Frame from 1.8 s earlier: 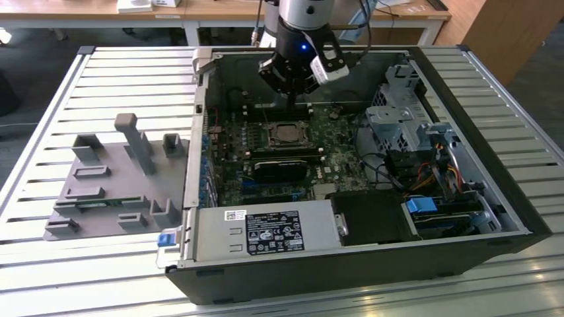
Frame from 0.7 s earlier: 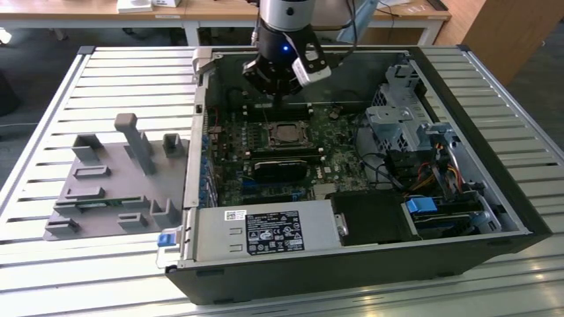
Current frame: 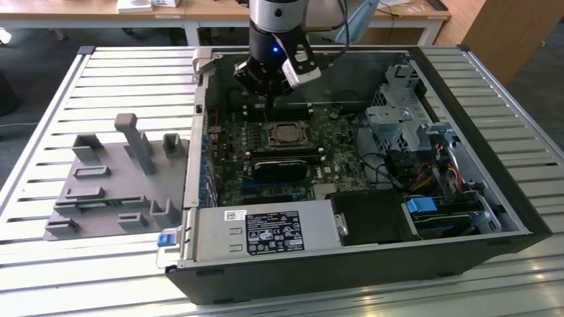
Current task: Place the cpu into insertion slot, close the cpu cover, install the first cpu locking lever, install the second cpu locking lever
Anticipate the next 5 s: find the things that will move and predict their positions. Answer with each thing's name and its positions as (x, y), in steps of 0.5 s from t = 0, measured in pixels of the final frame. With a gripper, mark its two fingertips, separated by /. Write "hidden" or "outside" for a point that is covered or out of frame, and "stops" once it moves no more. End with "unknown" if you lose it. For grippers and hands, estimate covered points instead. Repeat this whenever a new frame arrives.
gripper: (269, 114)/(268, 114) (265, 115)/(265, 115) (260, 115)/(260, 115) (258, 115)/(257, 115) (256, 115)/(255, 115) (255, 115)/(255, 115) (254, 114)/(254, 114) (254, 113)/(254, 113) (254, 111)/(254, 111) (256, 110)/(256, 110) (261, 109)/(261, 109)

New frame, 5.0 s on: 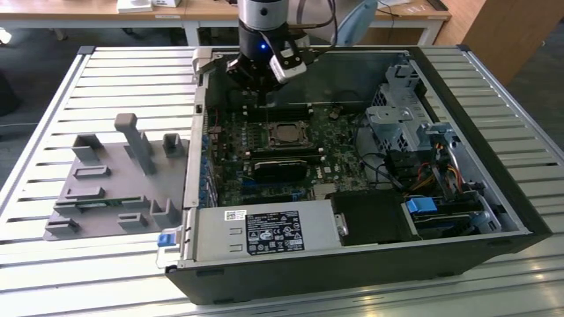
metal CPU locking lever: (266, 114) (270, 114) (274, 115) (277, 115) (281, 116) stops
gripper: (261, 109)/(261, 109) (271, 109)/(271, 109) (278, 109)/(278, 109) (278, 108)/(278, 108) (278, 109)/(277, 109) (279, 110)/(279, 110) (281, 111)/(281, 111) (283, 112)/(283, 112) (285, 113)/(285, 113) stops

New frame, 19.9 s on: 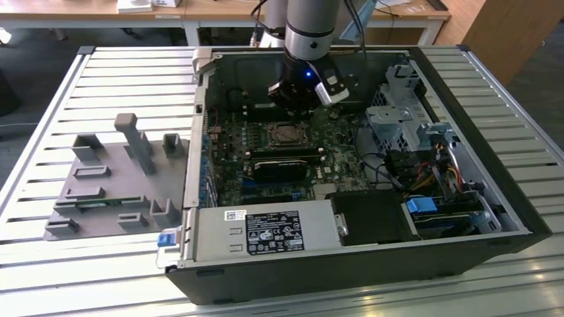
gripper: (294, 127)/(294, 127) (295, 128)/(294, 128) (295, 124)/(295, 124) (296, 120)/(296, 120) (297, 123)/(296, 123) (298, 130)/(298, 130) (299, 135)/(299, 135) (299, 138)/(299, 138) stops

